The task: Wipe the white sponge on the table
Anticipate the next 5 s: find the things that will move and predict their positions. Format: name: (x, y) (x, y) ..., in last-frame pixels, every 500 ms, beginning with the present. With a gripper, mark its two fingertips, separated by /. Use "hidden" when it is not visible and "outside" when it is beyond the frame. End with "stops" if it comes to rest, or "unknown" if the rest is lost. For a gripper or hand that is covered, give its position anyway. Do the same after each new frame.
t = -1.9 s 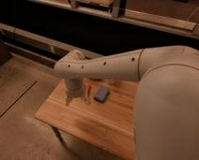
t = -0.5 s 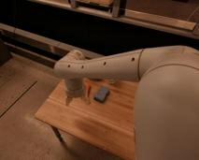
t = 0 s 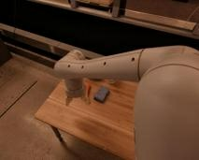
robot's right gripper: (70, 106)/(89, 103) (70, 106)/(89, 103) (70, 106)/(89, 103) (69, 103)/(88, 102) (68, 90)/(86, 94) (80, 88)/(97, 94) (82, 88)/(99, 95) (96, 89)/(113, 96) (97, 88)/(114, 95) (99, 82)/(115, 86) (96, 82)/(111, 88)

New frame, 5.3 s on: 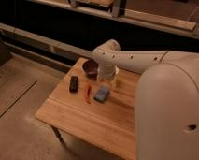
blue-gray sponge: (102, 94) (102, 94) (102, 94) (101, 94) (101, 94) (102, 95) (108, 96) (106, 95) (102, 94) (98, 93) (96, 97)
robot's right gripper: (99, 83)/(114, 89) (99, 87)/(114, 93) (97, 90)/(111, 96) (95, 94)/(109, 100) (98, 96)/(104, 98) (102, 97)/(103, 97) (107, 98)/(108, 99) (109, 93)/(110, 93) (103, 93)/(104, 93) (98, 96)/(99, 96) (93, 100)/(94, 100)

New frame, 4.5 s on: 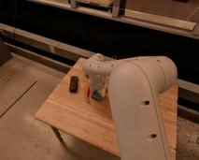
blue-gray sponge: (98, 93) (96, 97) (94, 102) (93, 104) (93, 104) (104, 93) (108, 87) (112, 89) (114, 92) (118, 94) (109, 98)
robot's right gripper: (98, 96)/(99, 96) (93, 100)/(94, 100) (94, 106)/(95, 106) (95, 106)/(96, 106) (95, 106)/(96, 106) (106, 96)/(107, 96) (110, 88)/(111, 88) (113, 92)/(114, 92) (116, 95)/(117, 96) (121, 97)/(122, 98) (110, 102)/(111, 103)

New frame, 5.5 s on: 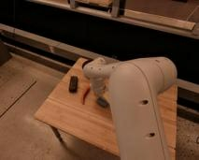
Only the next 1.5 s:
blue-gray sponge: (102, 101) (104, 87) (113, 90) (121, 94)
robot's right gripper: (100, 102)/(101, 102) (103, 89)/(105, 89) (113, 90)/(114, 91) (120, 94)/(121, 94)

